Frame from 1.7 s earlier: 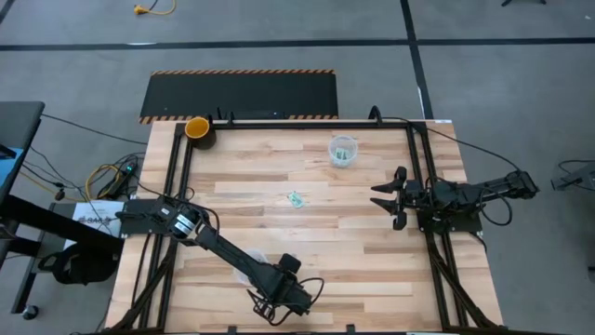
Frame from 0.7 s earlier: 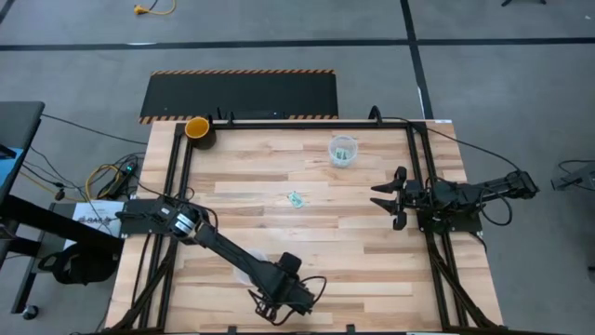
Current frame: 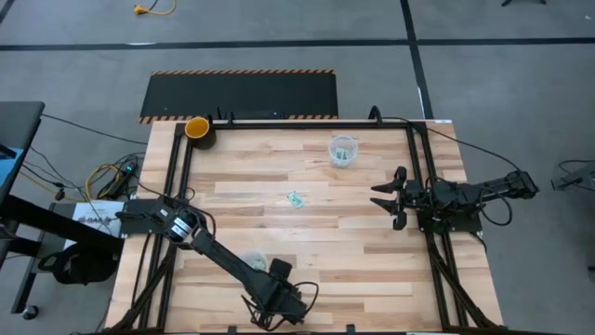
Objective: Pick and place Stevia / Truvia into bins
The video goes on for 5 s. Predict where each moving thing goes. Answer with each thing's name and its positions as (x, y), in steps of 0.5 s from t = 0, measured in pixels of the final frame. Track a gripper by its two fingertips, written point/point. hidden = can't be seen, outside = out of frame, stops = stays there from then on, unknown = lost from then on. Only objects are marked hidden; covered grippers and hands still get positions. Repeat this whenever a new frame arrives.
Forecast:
robot's left gripper: (276, 287)/(271, 300) (277, 290)/(271, 303) (275, 294)/(273, 298) (275, 295)/(275, 295) (273, 281)/(273, 281) (245, 259)/(245, 259) (248, 264)/(248, 264) (251, 262)/(250, 267) (267, 244)/(265, 254) (284, 197)/(284, 208) (287, 186)/(283, 198)

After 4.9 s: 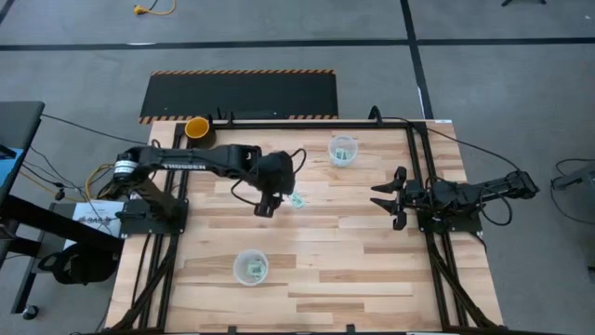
green sweetener packet: (296, 199) (296, 199) (296, 199) (296, 199) (296, 199) (296, 199) (296, 199) (296, 199) (290, 203) (269, 232) (254, 263)
robot's left gripper: (287, 186)/(283, 199) (297, 187)/(291, 197) (300, 184)/(293, 193) (303, 189)/(296, 198) (301, 197)/(294, 205) (301, 199)/(294, 207) (298, 202)/(297, 203) (297, 204)/(297, 204) (298, 199)/(298, 199) (273, 228)/(273, 229) (260, 259)/(260, 259)

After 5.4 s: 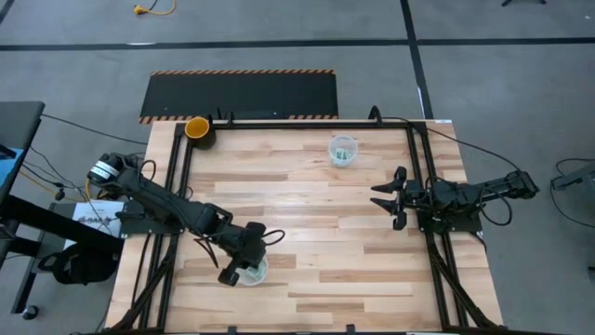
robot's left gripper: (258, 268)/(258, 268) (258, 264)/(256, 269) (235, 199)/(235, 204) (219, 200)/(219, 205) (230, 204)/(229, 209) stops

